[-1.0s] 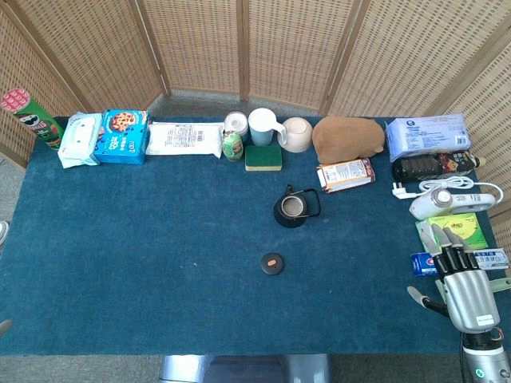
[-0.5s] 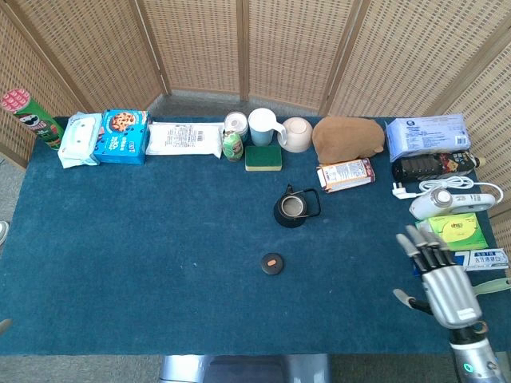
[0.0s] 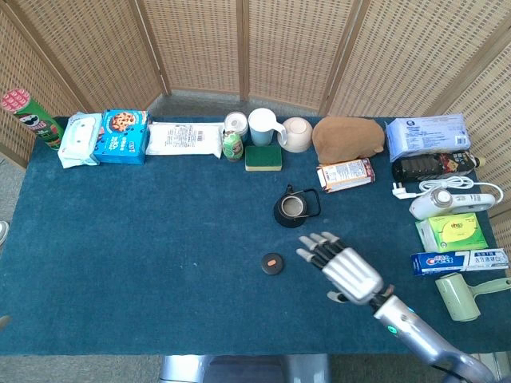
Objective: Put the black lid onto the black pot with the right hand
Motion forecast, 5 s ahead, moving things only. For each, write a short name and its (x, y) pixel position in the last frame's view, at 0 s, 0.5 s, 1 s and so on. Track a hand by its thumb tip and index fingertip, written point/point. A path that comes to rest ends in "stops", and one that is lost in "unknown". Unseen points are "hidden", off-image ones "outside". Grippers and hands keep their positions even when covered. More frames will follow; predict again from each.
black lid with orange knob: (272, 263) (272, 263) (272, 263) (272, 263) (272, 263) (272, 263) (272, 263) (272, 267) (268, 255) (276, 223) (292, 199)
right robot hand: (329, 294)/(298, 251) (295, 287)/(267, 253) (288, 274)/(263, 243) (287, 273)/(261, 244) (286, 274)/(260, 247) (283, 275)/(259, 250) (281, 275)/(259, 250) (280, 277)/(259, 253) (276, 265)/(259, 242) (282, 236)/(270, 209) (298, 212)/(290, 185)

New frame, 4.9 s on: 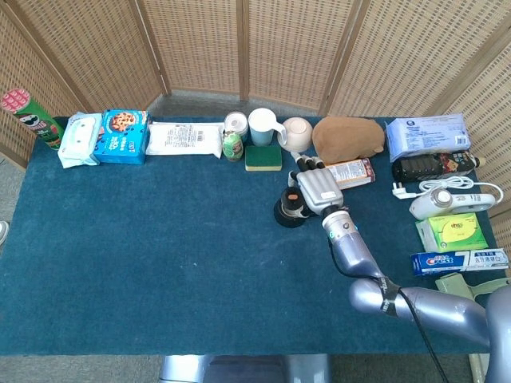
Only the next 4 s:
right robot hand: (299, 212)/(291, 185) (295, 212)/(288, 187) (295, 215)/(289, 189) (295, 216)/(289, 191) (295, 216)/(289, 191) (293, 216)/(286, 190) (288, 215)/(279, 187) (298, 222)/(289, 182) (339, 228)/(345, 178)

